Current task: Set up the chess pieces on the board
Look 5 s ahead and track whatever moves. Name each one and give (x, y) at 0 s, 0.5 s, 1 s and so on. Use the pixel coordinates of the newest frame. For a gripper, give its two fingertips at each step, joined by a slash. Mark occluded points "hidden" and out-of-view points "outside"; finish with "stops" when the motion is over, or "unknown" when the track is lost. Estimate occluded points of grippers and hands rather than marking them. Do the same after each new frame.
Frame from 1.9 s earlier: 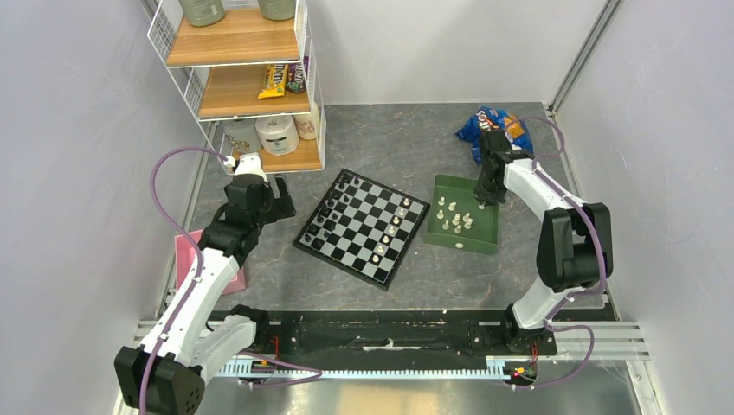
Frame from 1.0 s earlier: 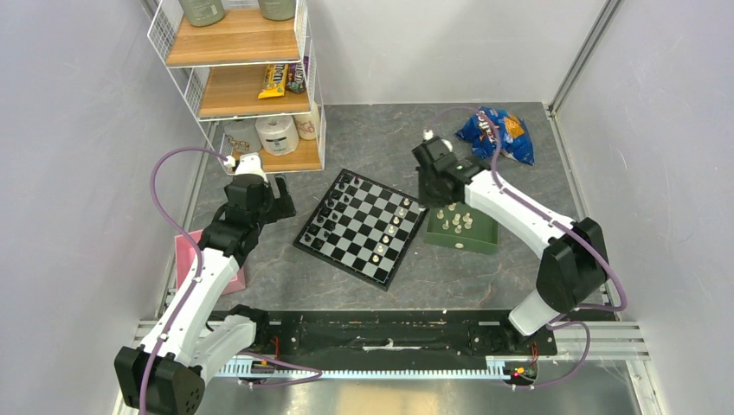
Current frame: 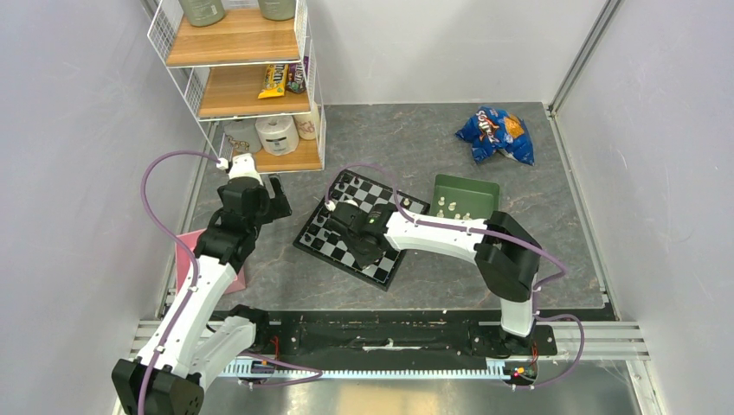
robot's right gripper: (367, 262)/(367, 262) (367, 266)/(367, 266) (368, 265)/(368, 265) (368, 266)/(369, 265) (361, 265)/(371, 258) (388, 216)/(400, 213) (456, 199)/(468, 202) (452, 201)/(461, 203) (443, 194)/(451, 195) (438, 198)/(445, 198) (441, 198)/(444, 199)

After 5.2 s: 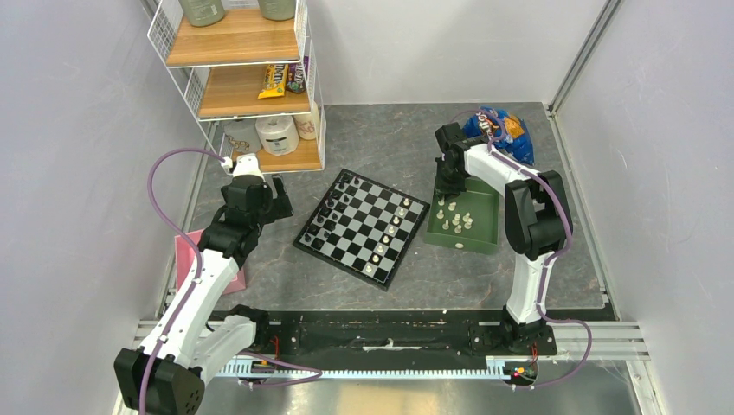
white chess piece: (442, 202) (442, 202) (443, 185) (418, 189) (415, 202) stops
robot's right gripper: (442, 199)/(444, 199) (443, 198)/(444, 199) (444, 183)/(445, 183) (414, 190)/(414, 190) (417, 201)/(418, 201) (419, 203)/(419, 203) (417, 203)/(419, 203) (414, 194)/(425, 194) (454, 190)/(466, 192) (450, 202)/(460, 204) (453, 204)/(457, 206)

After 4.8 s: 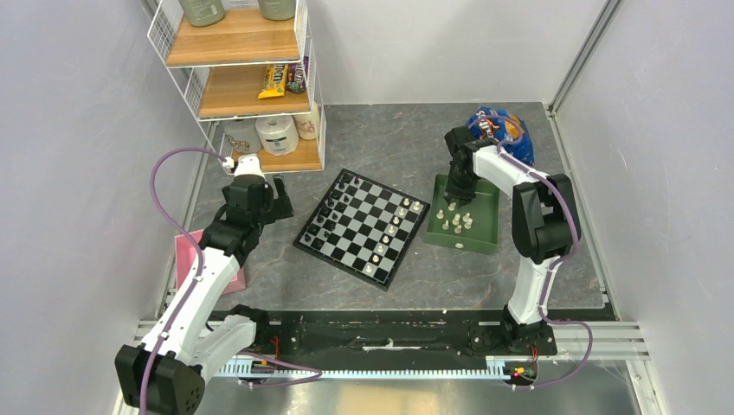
white chess piece: (452, 206) (453, 206) (453, 202) (452, 197) (420, 202) (411, 213) stops
robot's right gripper: (451, 203)/(458, 205) (454, 204)/(457, 204) (454, 203)/(457, 203) (453, 195)/(455, 195) (421, 202)/(424, 202) (412, 214)/(414, 214) (412, 212)/(414, 212) (412, 212)/(414, 212) (406, 211)/(418, 211) (436, 192)/(453, 194) (446, 204)/(459, 207)

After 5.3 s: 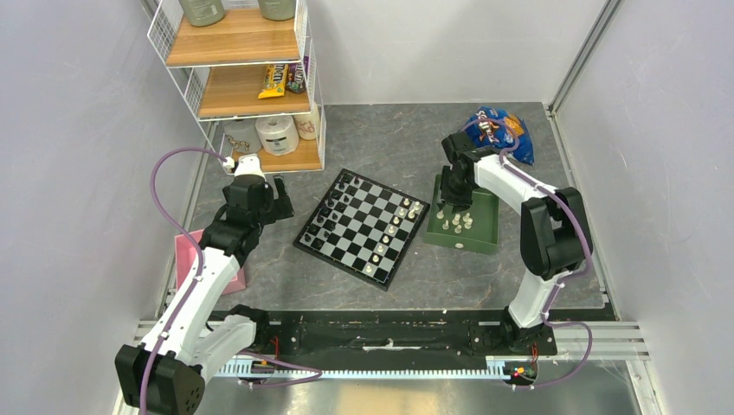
white chess piece: (440, 214) (440, 214) (440, 214) (430, 214) (418, 214) (408, 215) (407, 222) stops
robot's right gripper: (441, 209)/(452, 211) (438, 210)/(446, 211) (440, 211)/(444, 211) (443, 210)/(443, 210) (437, 193)/(437, 193) (410, 212)/(410, 212) (409, 220)/(409, 220) (408, 221)/(408, 221) (403, 219)/(412, 218) (409, 201)/(423, 200) (451, 194)/(467, 196)

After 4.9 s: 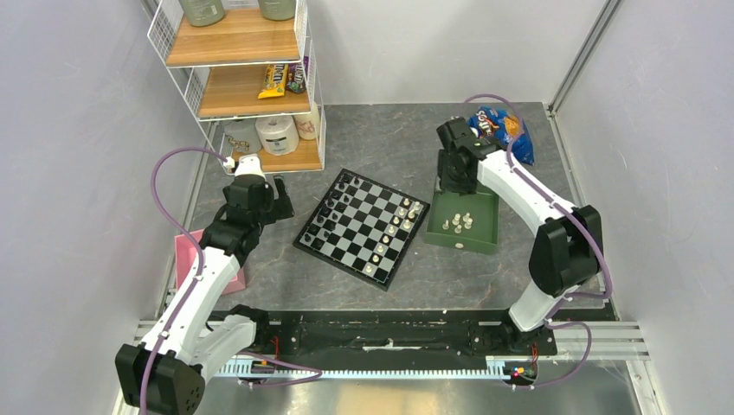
tall white chess piece: (468, 224) (468, 224) (468, 224) (468, 224) (468, 224) (468, 224) (468, 224) (468, 224) (468, 224) (465, 214) (462, 204)
robot's right gripper: (443, 192)/(459, 193) (462, 204)/(477, 206) (463, 208)/(474, 209) (461, 207)/(471, 209) (452, 210)/(465, 212) (453, 213)/(464, 215) (464, 210)/(477, 213) (466, 220)/(475, 222) (469, 219)/(475, 220) (470, 221)/(472, 221) (475, 201)/(476, 202)

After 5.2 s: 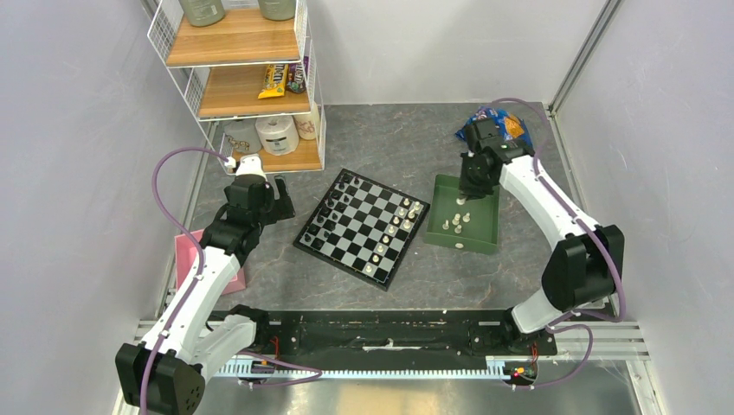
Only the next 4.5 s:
tall white chess piece: (461, 199) (412, 217) (402, 230) stops
tall white chess piece: (455, 219) (455, 219) (455, 219) (455, 219) (455, 219) (455, 219) (455, 219) (455, 219) (455, 219) (453, 203)
robot's right gripper: (462, 197)/(463, 197) (412, 215)/(413, 215) (401, 228)/(402, 228) (402, 230)/(403, 230) (398, 230)/(408, 228) (437, 199)/(449, 200) (454, 212)/(465, 214) (454, 214)/(463, 216) (457, 216)/(459, 216) (459, 203)/(460, 203)

